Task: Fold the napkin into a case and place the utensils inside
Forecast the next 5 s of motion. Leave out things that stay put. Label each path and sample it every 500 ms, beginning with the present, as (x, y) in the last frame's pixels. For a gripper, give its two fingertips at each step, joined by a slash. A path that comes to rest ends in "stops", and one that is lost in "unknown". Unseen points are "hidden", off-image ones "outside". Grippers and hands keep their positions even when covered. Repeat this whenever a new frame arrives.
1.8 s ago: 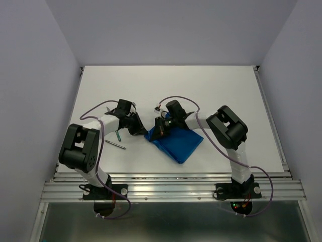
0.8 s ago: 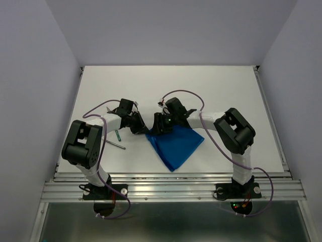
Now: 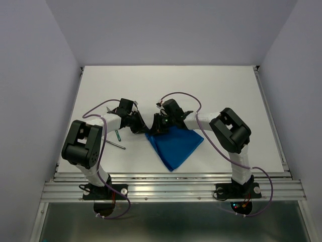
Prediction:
robot's left gripper: (150, 131)/(150, 131) (149, 130)/(149, 130) (149, 126)/(149, 126) (153, 126)/(153, 126) (153, 130)/(153, 130) (153, 131)/(153, 131) (153, 130)/(153, 130) (152, 130)/(152, 130) (151, 131)/(151, 131) (146, 124)/(146, 124) (151, 132)/(151, 132)
robot's right gripper: (148, 135)/(149, 135) (149, 135)/(149, 135) (149, 134)/(149, 134) (148, 136)/(148, 136) (150, 135)/(150, 135) (152, 133)/(152, 133) (151, 130)/(151, 130) (153, 130)/(153, 130) stops

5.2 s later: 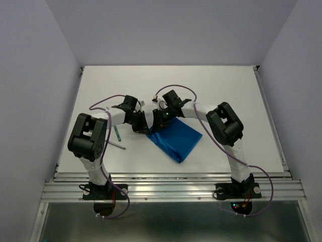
blue cloth napkin: (175, 138) (175, 137) (175, 136) (175, 136) (175, 136) (173, 135) (173, 133) (173, 131) (174, 130) stops
robot's left gripper: (150, 133)/(150, 133) (151, 133)/(151, 133) (151, 133)/(151, 133) (151, 133)/(151, 133) (151, 132)/(151, 132) (149, 131)/(149, 131) (149, 129)/(149, 129) (149, 129)/(149, 129) (149, 129)/(149, 129) (150, 126)/(150, 126) (151, 126)/(151, 126)
robot's right gripper: (153, 131)/(154, 131) (159, 127)/(170, 125) (171, 149)/(182, 147) (170, 155)/(175, 153) (173, 153)/(173, 153) (172, 150)/(172, 150) (172, 147)/(172, 147) (172, 143)/(172, 143) (171, 142)/(171, 142) (173, 141)/(173, 141) (174, 142)/(174, 142)

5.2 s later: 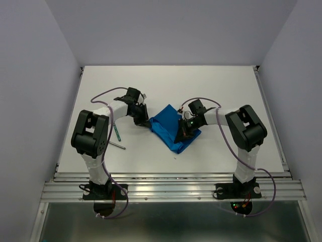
blue cloth napkin: (175, 129) (177, 125) (177, 124) (178, 124) (179, 123) (179, 123) (179, 125) (177, 128) (178, 129) stops
robot's left gripper: (151, 126)/(151, 126) (152, 125)/(152, 125) (154, 121)/(154, 121) (156, 122)/(156, 122) (157, 121)/(157, 121) (157, 121)/(157, 121) (158, 122)/(158, 122) (160, 122)/(160, 122) (163, 121)/(163, 121) stops
robot's right gripper: (174, 142)/(174, 142) (177, 136)/(177, 136) (177, 136)/(177, 136) (178, 136)/(178, 136) (184, 117)/(194, 118) (192, 118)/(199, 118) (194, 124)/(194, 124) (192, 128)/(192, 128) (191, 129)/(192, 129) (188, 122)/(194, 123) (170, 126)/(178, 126)

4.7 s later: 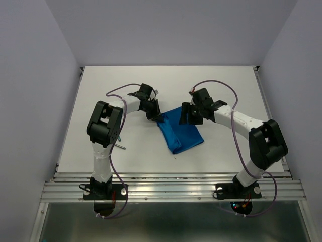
robot's left gripper: (164, 122)/(164, 122) (164, 122)/(164, 122) (164, 122)/(164, 122) (164, 122)/(164, 122) (167, 110)/(167, 110) (168, 113)/(168, 113) (168, 115)/(168, 115) (166, 105)/(166, 105) (150, 121)/(150, 121) (156, 122)/(156, 122) (162, 119)/(162, 119)
robot's right gripper: (179, 124)/(188, 124) (167, 129)/(175, 129) (164, 131)/(169, 131) (167, 131)/(167, 131) stops

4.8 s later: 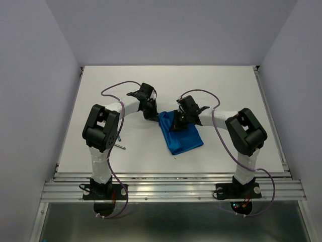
blue cloth napkin: (180, 131) (181, 132) (181, 132) (182, 132) (183, 133) (183, 133) (183, 133) (183, 134) (183, 136) stops
robot's left gripper: (159, 121)/(159, 121) (163, 120)/(163, 120) (166, 119)/(166, 119) (167, 119)/(167, 119) (168, 120)/(168, 120) (169, 120)/(169, 120) (169, 120)/(169, 120) (170, 120)/(170, 120) stops
robot's right gripper: (169, 131)/(169, 131) (169, 131)/(169, 131) (169, 131)/(169, 131) (182, 113)/(191, 115) (192, 118)/(199, 119) (188, 113)/(193, 115) (188, 114)/(188, 114) (186, 113)/(186, 113) (176, 116)/(176, 116) (171, 118)/(171, 118) (170, 119)/(176, 121)

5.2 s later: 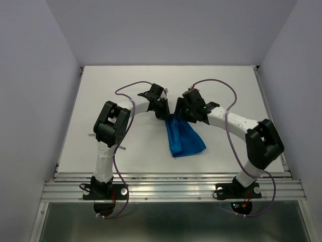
robot's right gripper: (174, 116)/(185, 119) (171, 128)/(171, 128) (167, 129)/(167, 129) (167, 135)/(167, 135) (169, 141)/(169, 141) (165, 140)/(165, 140) (168, 149)/(168, 149) (170, 154)/(170, 154) (171, 156)/(171, 156) (174, 136)/(174, 136) (192, 110)/(200, 113)

